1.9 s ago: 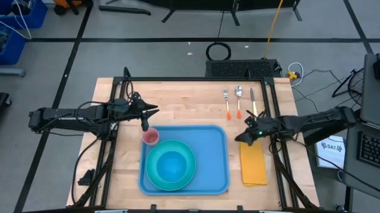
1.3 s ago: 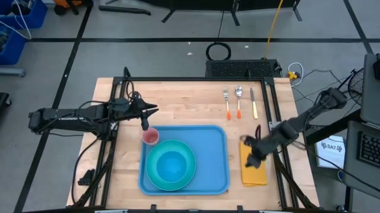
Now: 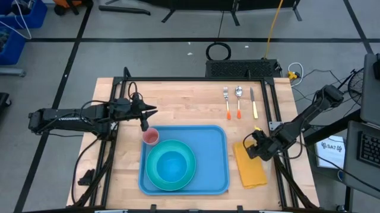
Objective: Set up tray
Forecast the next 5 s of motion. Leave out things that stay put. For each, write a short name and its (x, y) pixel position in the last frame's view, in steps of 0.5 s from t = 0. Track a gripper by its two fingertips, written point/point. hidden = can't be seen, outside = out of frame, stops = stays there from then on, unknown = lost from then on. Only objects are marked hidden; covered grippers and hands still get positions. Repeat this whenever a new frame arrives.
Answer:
yellow folded napkin: (250, 164) (250, 164) (249, 166) (246, 167) (243, 165) (239, 160) (245, 158) stops
robot's right gripper: (250, 152)/(254, 150) (254, 151)/(259, 148) (251, 154)/(256, 152) (250, 155)/(252, 154) (242, 150)/(242, 150) (235, 148)/(235, 148) (243, 143)/(243, 143) (250, 143)/(250, 143) (248, 143)/(251, 141) (241, 139)/(244, 137) (240, 138)/(240, 138)

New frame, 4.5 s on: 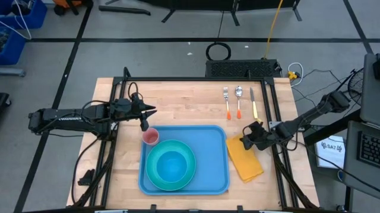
yellow folded napkin: (245, 158) (245, 158) (235, 149) (230, 152) (223, 160) (219, 163) (216, 164) (213, 153) (212, 158) (211, 163) (210, 163)
robot's right gripper: (241, 139)/(244, 137) (240, 138)/(240, 138) (229, 136)/(229, 136) (227, 143)/(227, 143) (210, 154)/(210, 154) (207, 162)/(207, 162) (198, 158)/(198, 158) (205, 129)/(205, 129) (214, 137)/(214, 137) (219, 140)/(219, 140) (213, 144)/(215, 142)

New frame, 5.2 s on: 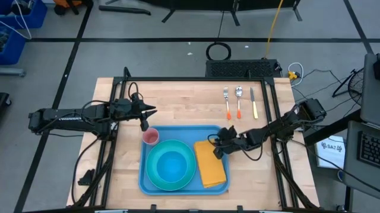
robot's right gripper: (212, 143)/(214, 140) (206, 157)/(207, 153) (209, 156)/(209, 156) (204, 156)/(204, 156) (202, 147)/(202, 147) (205, 150)/(205, 150) (204, 152)/(204, 152) (202, 121)/(203, 119) (248, 87)/(249, 86) (259, 100)/(259, 100) (257, 105)/(263, 102)

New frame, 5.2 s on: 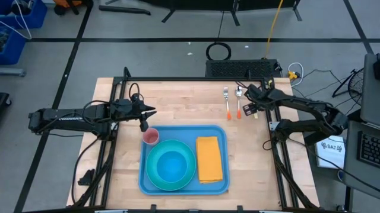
knife with cream handle: (254, 103) (254, 103) (254, 103) (251, 109) (244, 124) (237, 138) (224, 148) (215, 153) (211, 156) (209, 157) (212, 154)
robot's right gripper: (255, 107)/(261, 105) (253, 111)/(259, 109) (254, 111)/(256, 111) (253, 108)/(254, 107) (240, 117)/(241, 116) (241, 146)/(242, 145) (232, 159)/(234, 158) (223, 163)/(225, 162) (221, 167)/(222, 166) (213, 169)/(215, 168) (213, 164)/(214, 163)

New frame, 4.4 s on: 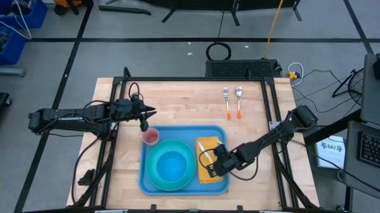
knife with cream handle: (208, 158) (212, 155) (215, 152) (217, 154) (218, 155) (214, 156) stops
robot's right gripper: (215, 169)/(216, 168) (212, 164)/(214, 163) (217, 159)/(218, 158) (225, 158)/(227, 157) (225, 164)/(226, 163) (218, 164)/(220, 163) (214, 167)/(216, 166) (213, 166)/(219, 163) (207, 161)/(208, 159) (207, 160)/(207, 160) (203, 161)/(203, 161)

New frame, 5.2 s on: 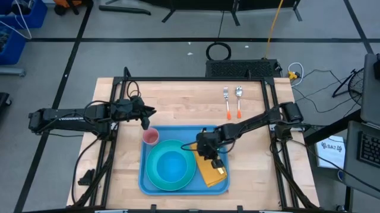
yellow folded napkin: (209, 162) (206, 163) (201, 157) (203, 155) (207, 157) (212, 159) stops
knife with cream handle: (213, 156) (209, 157) (205, 153) (208, 151) (213, 154) (217, 156) stops
robot's right gripper: (205, 160)/(205, 160) (201, 158)/(201, 158) (201, 150)/(201, 150) (209, 149)/(209, 149) (214, 152)/(214, 152) (217, 154)/(217, 154) (207, 152)/(207, 151) (213, 110)/(214, 109) (236, 92)/(236, 92) (236, 97)/(242, 95) (236, 102)/(241, 100)

